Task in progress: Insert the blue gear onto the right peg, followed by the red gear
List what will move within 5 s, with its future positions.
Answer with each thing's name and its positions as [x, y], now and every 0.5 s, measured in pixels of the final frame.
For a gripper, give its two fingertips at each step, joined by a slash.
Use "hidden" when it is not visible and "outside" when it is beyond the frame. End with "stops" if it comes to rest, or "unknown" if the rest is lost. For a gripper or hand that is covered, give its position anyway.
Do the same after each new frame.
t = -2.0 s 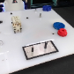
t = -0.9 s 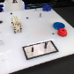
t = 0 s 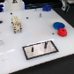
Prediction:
blue gear: [59, 26] [59, 26] [59, 26] [59, 26] [59, 26] [61, 26] [62, 24] [62, 24] [60, 25] [57, 26] [54, 32]
robot gripper: [65, 13]/[72, 10] [60, 21]/[72, 18] [54, 27]/[71, 25] [54, 28]/[70, 25] [54, 28]/[69, 25] [56, 29]/[67, 26] [57, 27]/[68, 25] [57, 27]/[68, 24] [53, 28]/[66, 26] [50, 30]/[64, 27] [47, 36]/[62, 33]

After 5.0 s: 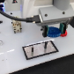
blue gear: [54, 32] [53, 42] [51, 44] [51, 41] [51, 42] [50, 42] [50, 42] [49, 42] [49, 42] [49, 41] [48, 42]
robot gripper: [47, 36]/[62, 33] [46, 46]/[61, 43] [44, 49]/[59, 45] [44, 46]/[59, 42] [44, 46]/[59, 43] [43, 46]/[58, 43] [43, 46]/[58, 43] [42, 46]/[57, 43] [42, 46]/[57, 43] [42, 45]/[57, 42] [41, 47]/[56, 44]

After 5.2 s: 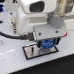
blue gear: [48, 43] [47, 47] [46, 47] stops
robot gripper: [41, 47]/[55, 44] [40, 51]/[55, 48] [40, 48]/[58, 45] [40, 43]/[62, 38] [42, 33]/[63, 29] [43, 26]/[62, 22] [48, 27]/[66, 23] [53, 31]/[71, 27] [58, 32]/[72, 28] [56, 34]/[72, 30] [54, 36]/[71, 32]

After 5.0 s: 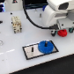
red gear: [62, 32] [63, 33] [63, 33] [67, 28] [66, 26] [64, 26] [58, 31] [52, 35] [50, 39] [48, 43] [46, 45]
robot gripper: [54, 36]/[71, 32] [55, 36]/[70, 32] [59, 35]/[68, 33] [62, 31]/[72, 29] [61, 29]/[71, 27] [58, 28]/[69, 26] [52, 34]/[64, 31] [47, 39]/[58, 36] [45, 42]/[56, 40] [43, 46]/[54, 44] [42, 48]/[52, 46]

